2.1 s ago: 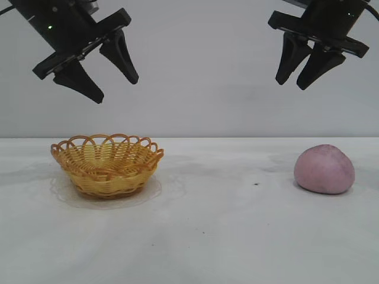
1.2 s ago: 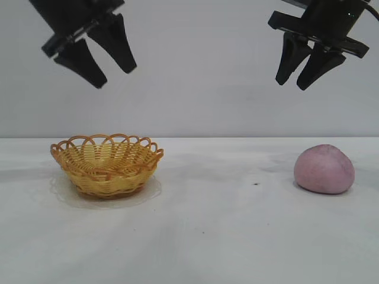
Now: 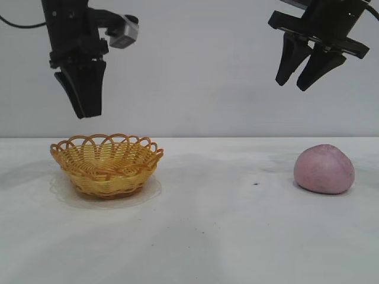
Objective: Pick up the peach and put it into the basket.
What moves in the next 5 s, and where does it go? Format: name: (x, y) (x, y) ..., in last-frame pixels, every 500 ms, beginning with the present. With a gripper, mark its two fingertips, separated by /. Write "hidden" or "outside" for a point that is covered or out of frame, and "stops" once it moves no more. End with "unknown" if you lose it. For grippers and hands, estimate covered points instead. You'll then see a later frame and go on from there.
yellow wicker basket: (107, 166) (107, 166) (110, 165) (134, 144) (173, 103) (178, 109) (195, 142) (193, 159) (190, 167) stops
robot's left gripper: (88, 121)/(93, 121) (94, 140)/(99, 142) (99, 162)/(103, 163) (108, 139)/(108, 139) (131, 98)/(131, 98) (123, 104)/(123, 104) (140, 149)/(140, 149) (140, 169)/(140, 169) (129, 176)/(153, 163) (107, 119)/(137, 109) outside/(20, 64)

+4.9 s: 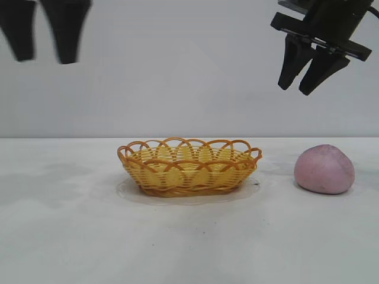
robot's left gripper: (28, 63)/(54, 66) outside outside outside stops
robot's right gripper: (284, 92)/(297, 96) (284, 92)/(297, 96) (284, 92)/(297, 96) (284, 93)/(297, 96) (284, 93)/(297, 97) (285, 94)/(298, 97) (288, 97)/(301, 101) (324, 109)/(339, 113) (310, 112)/(328, 115) (312, 152)/(331, 153) (330, 164)/(330, 164)

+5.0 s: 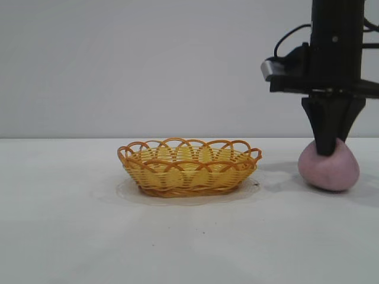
pink peach: (329, 165) (269, 92) (205, 119) (203, 146) (199, 154) (196, 160) stops
robot's right gripper: (329, 160)/(329, 160) (267, 85)/(267, 85) (206, 110)/(206, 110) (192, 142)/(211, 141) (205, 111)/(223, 109) (287, 90)/(305, 89) (356, 80)/(376, 81) outside outside stops

